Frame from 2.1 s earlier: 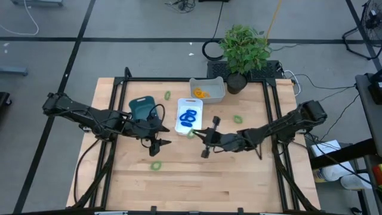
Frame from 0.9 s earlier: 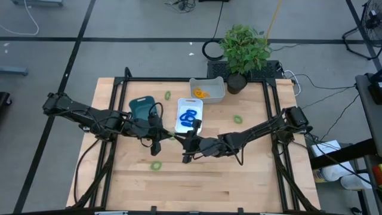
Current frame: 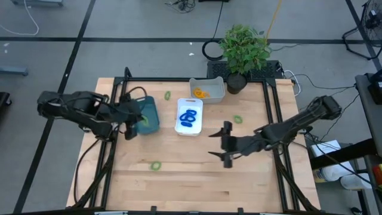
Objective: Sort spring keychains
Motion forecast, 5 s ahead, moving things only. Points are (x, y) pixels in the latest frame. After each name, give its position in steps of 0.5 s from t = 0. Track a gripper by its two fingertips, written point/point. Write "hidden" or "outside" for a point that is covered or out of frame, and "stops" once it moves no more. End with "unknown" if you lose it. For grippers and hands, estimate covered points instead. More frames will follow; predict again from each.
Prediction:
green spring keychain ring: (144, 121) (133, 109) (137, 106) (145, 108) (147, 110) hidden hidden hidden (148, 110) stops
robot's left gripper: (147, 117)/(147, 118) (133, 104)/(133, 105) (136, 101)/(137, 102) (142, 108)/(142, 108) (145, 108)/(145, 108) (146, 107)/(149, 109) (146, 105)/(153, 111) (149, 118)/(154, 125) (154, 130)/(158, 138) stops
robot's right gripper: (207, 151)/(207, 136) (222, 150)/(222, 137) (223, 153)/(222, 140) (225, 156)/(223, 143) (225, 156)/(223, 143) (225, 156)/(223, 143) (224, 154)/(223, 141) (224, 134)/(228, 124) (230, 118)/(236, 113) (230, 119)/(238, 116) (228, 123)/(236, 119)

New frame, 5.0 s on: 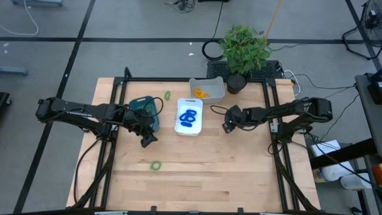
green spring keychain ring: hidden hidden hidden (208, 145) (192, 159) (183, 155) (181, 154) (182, 155) (184, 159) stops
robot's left gripper: (155, 132)/(158, 140) (155, 136)/(157, 143) (156, 136)/(157, 143) (163, 144)/(160, 153) (170, 143)/(166, 154) (172, 143)/(169, 154) (182, 149)/(180, 159) (184, 159)/(183, 162) (183, 159)/(181, 163) (186, 154)/(181, 167) (184, 160)/(182, 165)
robot's right gripper: (228, 123)/(236, 119) (232, 123)/(233, 123) (229, 134)/(229, 134) (207, 147)/(207, 147) (191, 164)/(191, 164) (181, 159)/(181, 159) (181, 157)/(181, 157) (182, 159)/(182, 159) (183, 163)/(183, 163) stops

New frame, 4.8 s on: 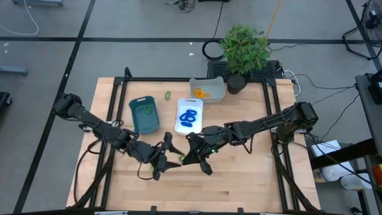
green spring keychain ring: (182, 159) (182, 158) (172, 145) (151, 119) (140, 106) (142, 109) hidden hidden hidden hidden (149, 115)
robot's left gripper: (186, 155)/(182, 165) (183, 162)/(183, 163) (171, 145)/(171, 145) (149, 115)/(149, 115) (137, 105)/(138, 105) (141, 105)/(141, 106) (146, 111)/(146, 111) (147, 114)/(147, 114) (146, 110)/(151, 116) (147, 109)/(152, 118) (151, 132)/(152, 143)
robot's right gripper: (182, 163)/(182, 163) (181, 164)/(181, 163) (190, 155)/(189, 144) (207, 146)/(206, 133) (213, 140)/(213, 127) (217, 138)/(217, 125) (218, 140)/(217, 127) (217, 141)/(216, 129) stops

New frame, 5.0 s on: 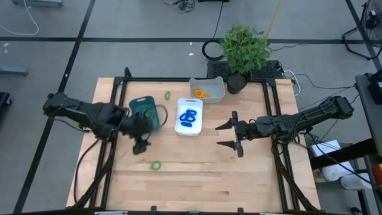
green spring keychain ring: (156, 165) (156, 165) (156, 165) hidden hidden hidden hidden hidden hidden hidden (137, 110)
robot's left gripper: (151, 132)/(152, 143) (144, 157)/(143, 169) (149, 166)/(148, 178) (156, 168)/(156, 180) (156, 164)/(156, 175) (156, 166)/(156, 175) (156, 169)/(156, 172) (156, 170)/(156, 170) (146, 153)/(146, 153) (142, 129)/(142, 129) (137, 109)/(137, 110)
robot's right gripper: (216, 142)/(215, 129) (216, 142)/(215, 129) (217, 145)/(215, 132) (219, 149)/(216, 136) (219, 151)/(216, 138) (219, 151)/(216, 138) (219, 151)/(216, 138) (219, 151)/(216, 137) (221, 154)/(217, 140) stops

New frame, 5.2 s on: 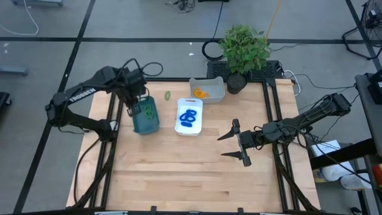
green spring keychain ring: (137, 110) (141, 115) (144, 113) (145, 112) (142, 110) stops
robot's left gripper: (135, 104)/(135, 104) (142, 109)/(142, 109) (144, 109)/(144, 109) (143, 110)/(144, 111) (141, 105)/(147, 111) (145, 101)/(153, 107) (151, 101)/(158, 107) (155, 95)/(161, 100) (156, 81)/(163, 85) (160, 84)/(167, 88) (163, 84)/(170, 88)
robot's right gripper: (221, 154)/(217, 140) (221, 154)/(217, 140) (221, 154)/(217, 140) (221, 154)/(217, 140) (221, 154)/(217, 140) (221, 154)/(217, 140) (221, 154)/(217, 140) (221, 154)/(217, 140) (229, 154)/(224, 140) (231, 144)/(229, 131) (236, 144)/(233, 133)

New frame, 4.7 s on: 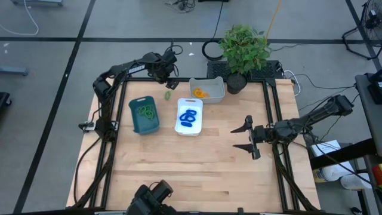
robot's left gripper: (163, 84)/(170, 87) (162, 85)/(169, 89) (163, 88)/(170, 92) (163, 89)/(170, 93) (164, 94)/(171, 99) (169, 98)/(170, 99) (169, 104)/(169, 104) (161, 122)/(161, 122) (149, 128)/(149, 129) (145, 119)/(145, 120) (143, 118)/(143, 118)
robot's right gripper: (233, 144)/(231, 132) (237, 144)/(235, 133) (239, 140)/(238, 129) stops

